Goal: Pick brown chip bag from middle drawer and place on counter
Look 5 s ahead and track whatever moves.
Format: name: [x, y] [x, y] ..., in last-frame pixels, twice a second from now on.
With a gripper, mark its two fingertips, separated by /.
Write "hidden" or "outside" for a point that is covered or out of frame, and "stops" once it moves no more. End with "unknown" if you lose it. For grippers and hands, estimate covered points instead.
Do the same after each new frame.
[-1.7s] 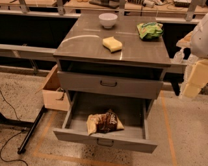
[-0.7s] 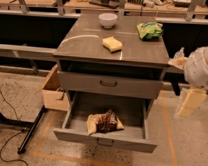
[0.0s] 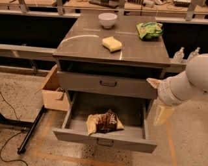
robot gripper: [147, 79]/[155, 124] [148, 77]/[155, 122] [143, 82]/[149, 126] [132, 92]/[139, 135] [115, 102]/[124, 143] [107, 105]/[117, 144] [105, 105]/[115, 142] [107, 101]/[116, 136] [108, 97]/[117, 130] [107, 95]/[116, 126] [104, 96]/[112, 126]

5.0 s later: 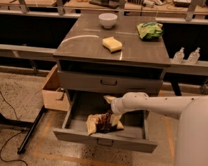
brown chip bag: [105, 123] [105, 123] [105, 123] [103, 122] [102, 121] [104, 119] [110, 117] [114, 114] [120, 106] [125, 95] [129, 77]
robot gripper: [104, 96]/[112, 126] [100, 99]/[110, 128] [98, 102]/[108, 130] [97, 110]/[103, 128] [97, 112]/[101, 124] [100, 112]/[103, 121] [107, 110]/[109, 118] [114, 108]/[115, 115] [121, 100]/[122, 107] [128, 88]/[129, 96] [130, 71]/[132, 79]

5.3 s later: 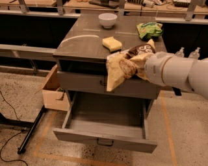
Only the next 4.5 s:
brown chip bag: [130, 65] [128, 44] [123, 32] [110, 30] [99, 28] [95, 29] [96, 33] [94, 31] [93, 29] [92, 28]
yellow sponge: [112, 44] [112, 44] [112, 44] [112, 44] [107, 43] [104, 42] [104, 43] [104, 42] [105, 40] [105, 40]
robot gripper: [131, 59]/[133, 67] [129, 39]/[130, 47] [123, 27]/[124, 34] [110, 25]/[111, 32] [98, 23]/[99, 31] [93, 22]/[95, 32] [89, 20]/[97, 36] [97, 13]/[106, 38] [105, 5]/[116, 40] [110, 0]/[123, 42]

